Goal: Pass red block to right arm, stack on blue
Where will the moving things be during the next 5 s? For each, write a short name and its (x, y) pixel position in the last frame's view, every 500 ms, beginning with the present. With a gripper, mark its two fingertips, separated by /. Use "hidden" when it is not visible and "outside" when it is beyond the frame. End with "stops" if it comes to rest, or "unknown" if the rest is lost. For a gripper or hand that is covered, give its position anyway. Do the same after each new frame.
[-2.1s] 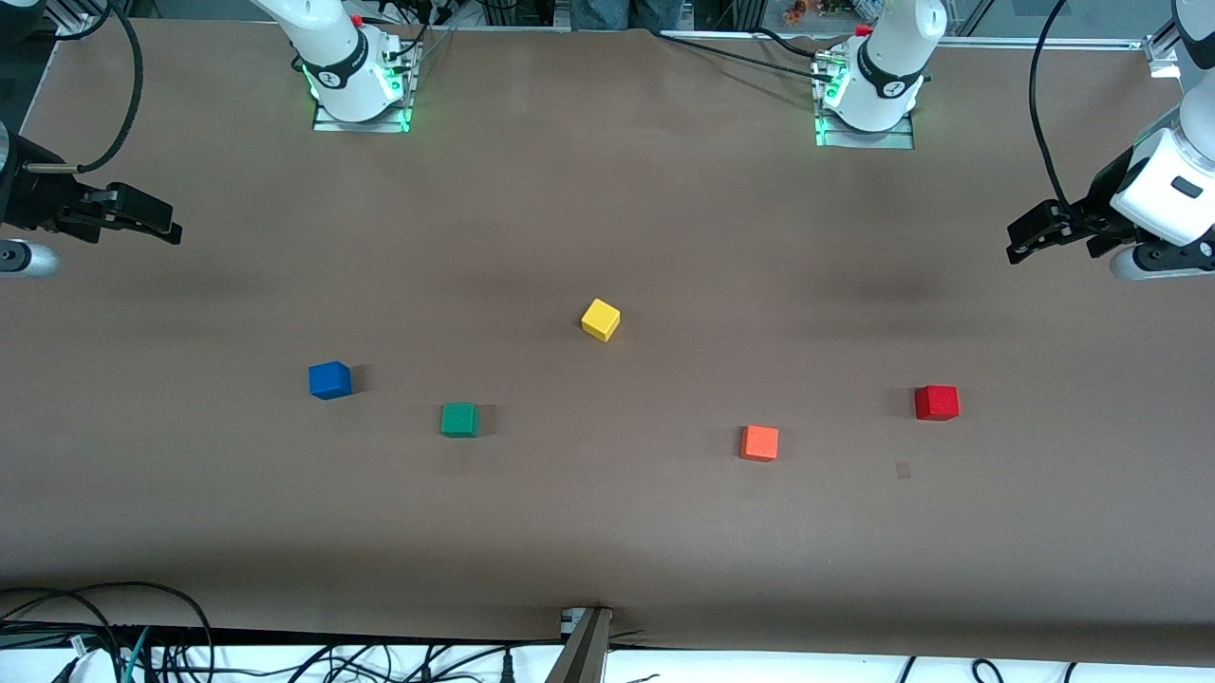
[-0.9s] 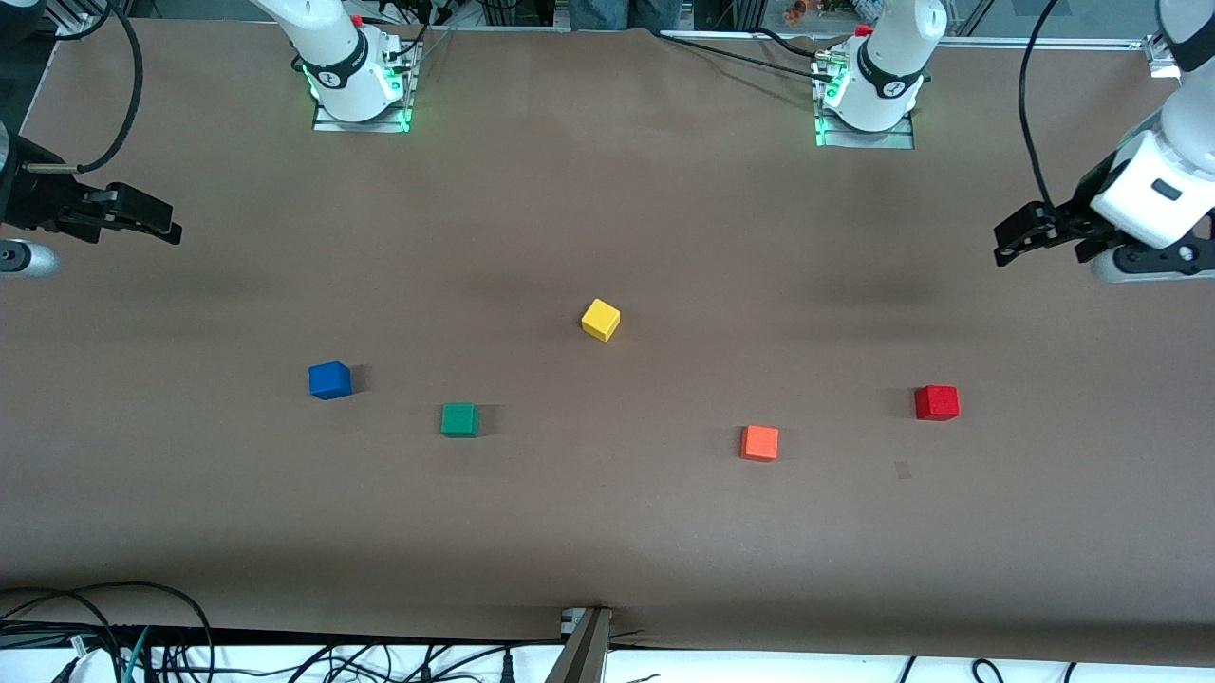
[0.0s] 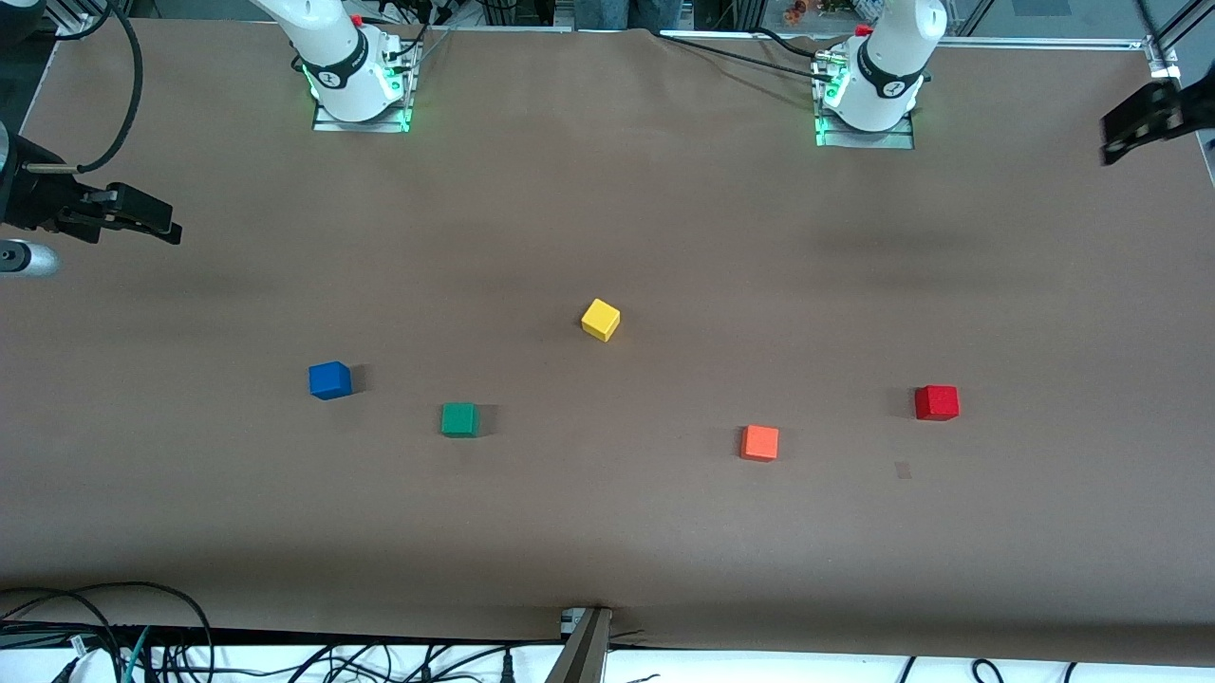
robot's left gripper: (1113, 155)/(1213, 152) outside outside outside outside outside (1144, 358)/(1179, 405) (1068, 362)/(1088, 410) (1020, 371)/(1034, 420) (984, 377)/(995, 427) (955, 374)/(962, 423)

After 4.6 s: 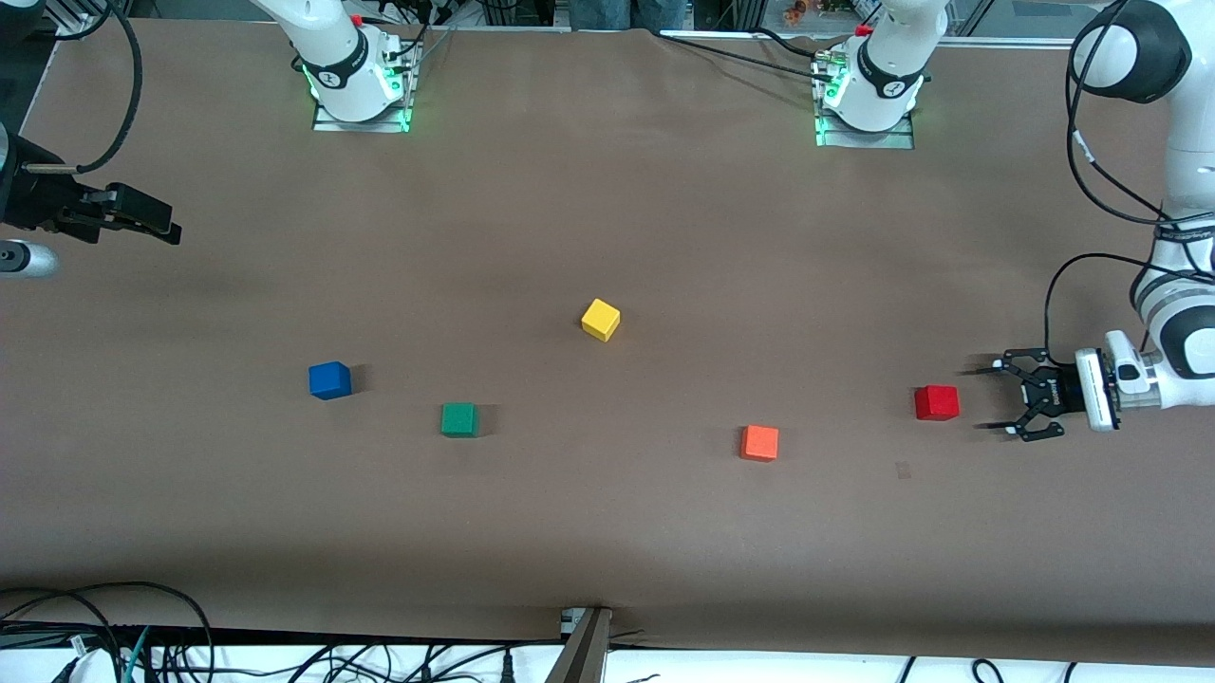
red block: (936, 402) (936, 402) (936, 402) (936, 401) (929, 400) (896, 396) (828, 382) (749, 382) (670, 384) (597, 380) (540, 369)
robot's left gripper: (976, 376)/(986, 426) (948, 371)/(955, 421) (941, 371)/(948, 421) (934, 375)/(942, 423) (926, 386)/(930, 415) (889, 386)/(891, 415) (822, 367)/(818, 396) (749, 363)/(744, 395) (656, 368)/(653, 404) (595, 368)/(597, 408) (533, 349)/(537, 389)
robot's right gripper: (100, 236)/(174, 237) (100, 236)/(174, 237) (100, 236)/(174, 237) (100, 236)/(174, 237) (100, 236)/(174, 237) (100, 236)/(174, 237) (100, 236)/(174, 237) (102, 237)/(176, 238) (157, 268)/(221, 267) (228, 289)/(272, 283) (315, 315)/(341, 306)

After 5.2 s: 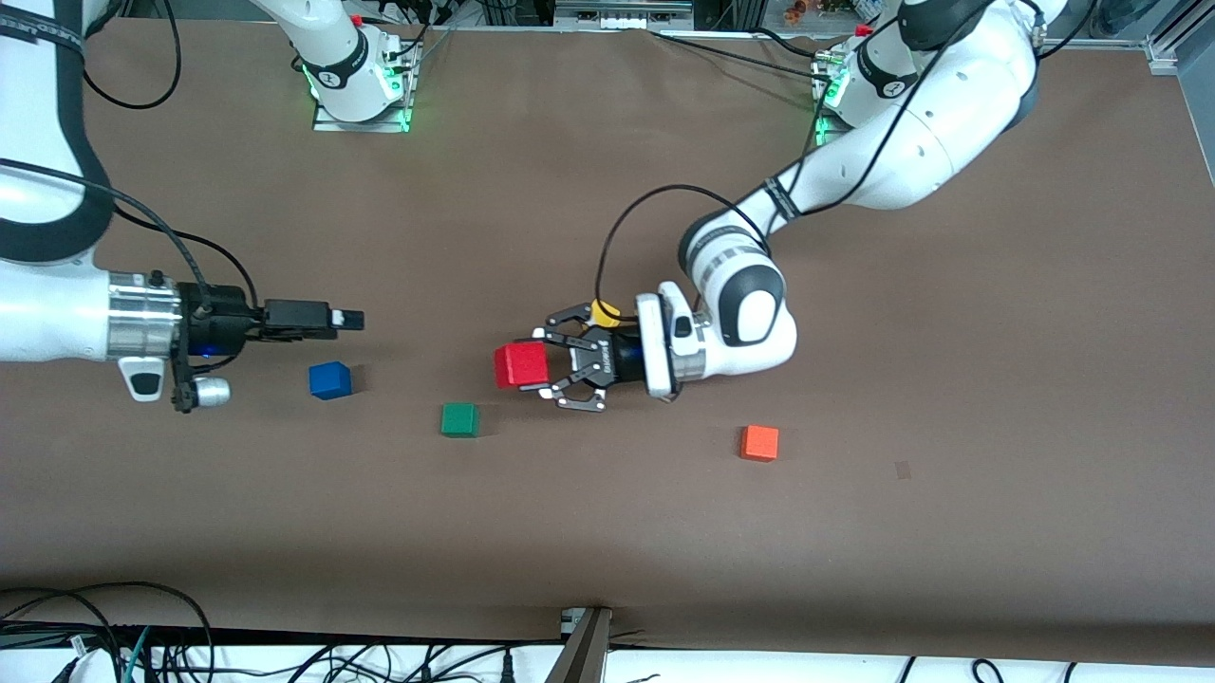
red block: (522, 364) (463, 345) (436, 325) (428, 317) (424, 312) (422, 310) (421, 309) (423, 313) (421, 327) (398, 336) (350, 341)
robot's left gripper: (513, 347)/(518, 387) (454, 329)/(463, 369) (429, 309)/(438, 350) (422, 301)/(431, 342) (416, 295)/(426, 336) (415, 294)/(425, 334) (415, 294)/(424, 334) (422, 286)/(440, 352) (459, 327)/(482, 394) (529, 343)/(547, 410) (610, 372)/(630, 438)
robot's right gripper: (338, 330)/(363, 321) (389, 351)/(417, 345) (398, 362)/(427, 359) (408, 352)/(437, 346) (410, 331)/(439, 324) (404, 328)/(419, 321) (404, 328)/(419, 321) (405, 328)/(419, 321) (397, 336)/(411, 330) (378, 339)/(396, 332) (331, 345)/(355, 335)

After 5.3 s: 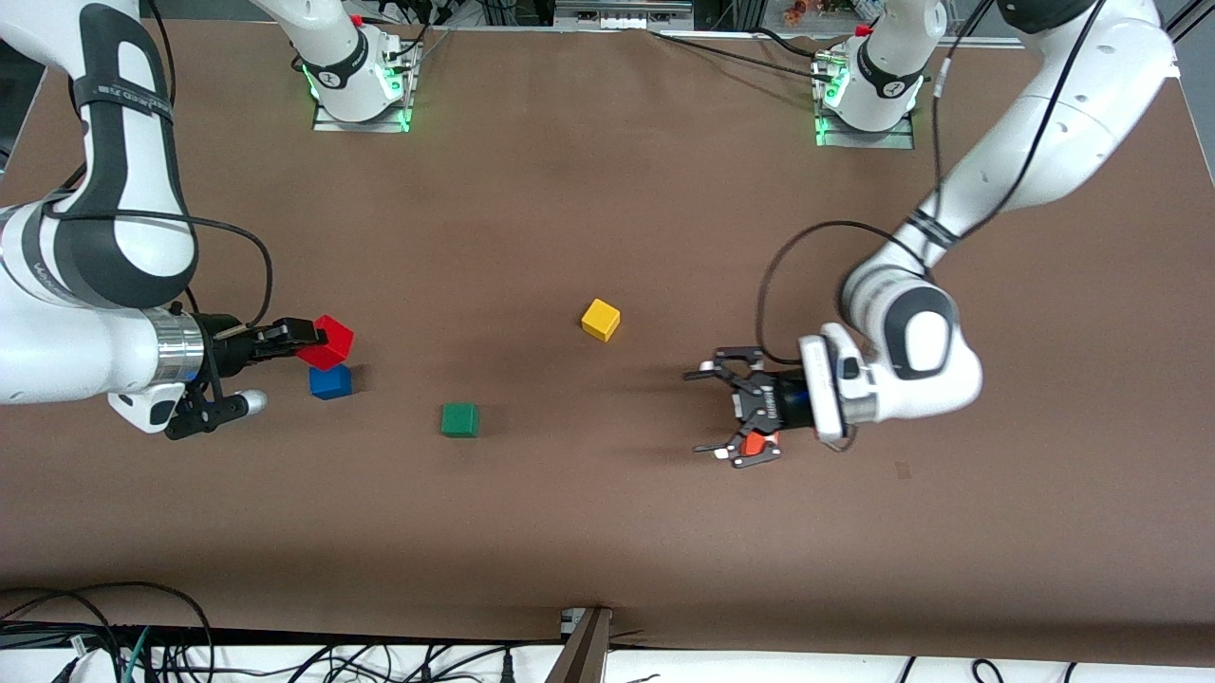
red block: (325, 343) (301, 350) (298, 361) (314, 370) stops
robot's left gripper: (681, 381)/(692, 448) (859, 386)/(864, 450) (973, 371)/(973, 431) (1046, 370)/(1052, 431) (1162, 323)/(1188, 393) (1164, 284)/(1207, 354) (1087, 217)/(1163, 271) (1066, 207)/(1158, 221) (1066, 239)/(1144, 244) (1059, 249)/(1135, 254) (1060, 248)/(1136, 253)
robot's right gripper: (297, 348)/(324, 337) (270, 355)/(301, 345) (269, 367)/(300, 357) (287, 376)/(318, 368) (295, 377)/(326, 370) (289, 378)/(320, 371) (290, 379)/(321, 372) (290, 379)/(321, 372) (291, 381)/(322, 375) (291, 381)/(322, 375) (286, 387)/(335, 378)

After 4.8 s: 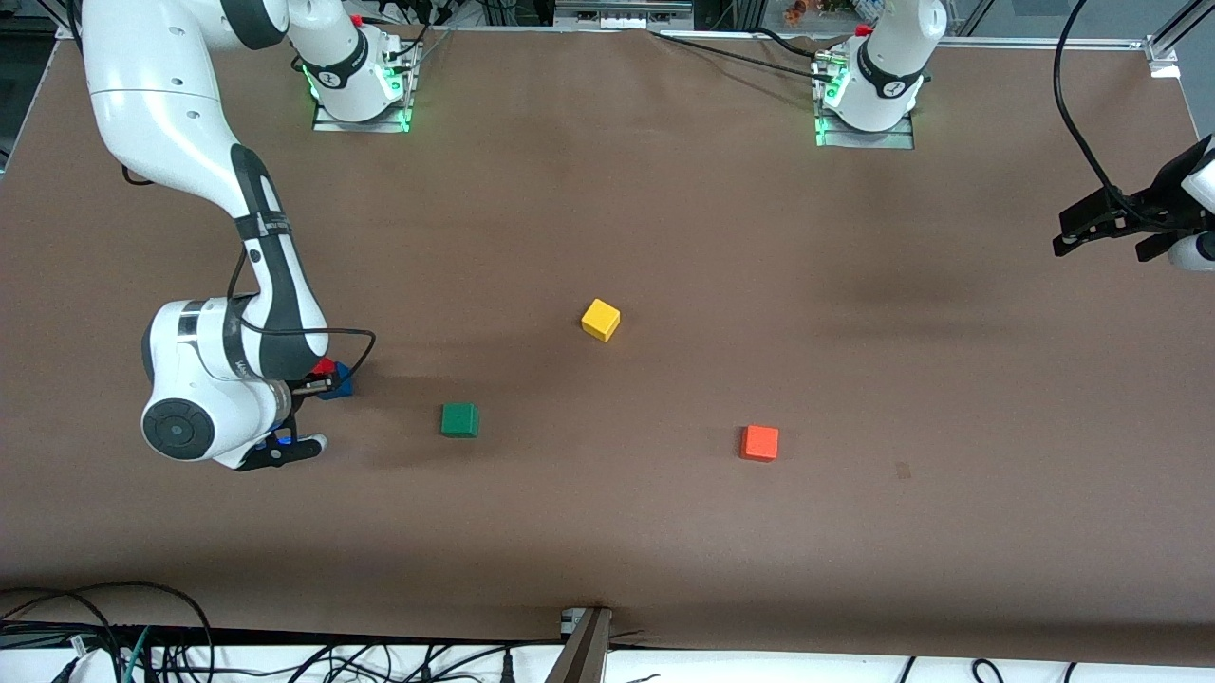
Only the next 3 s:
robot's left gripper: (1057, 249)/(1133, 254) (1071, 247)/(1150, 252) (1083, 246)/(1164, 250) (1071, 237)/(1150, 242) stops
robot's right gripper: (292, 384)/(328, 378) (285, 394)/(340, 384) (231, 397)/(294, 387) (153, 359)/(227, 351) (115, 284)/(193, 277) (82, 218)/(160, 213) (104, 205)/(180, 199)

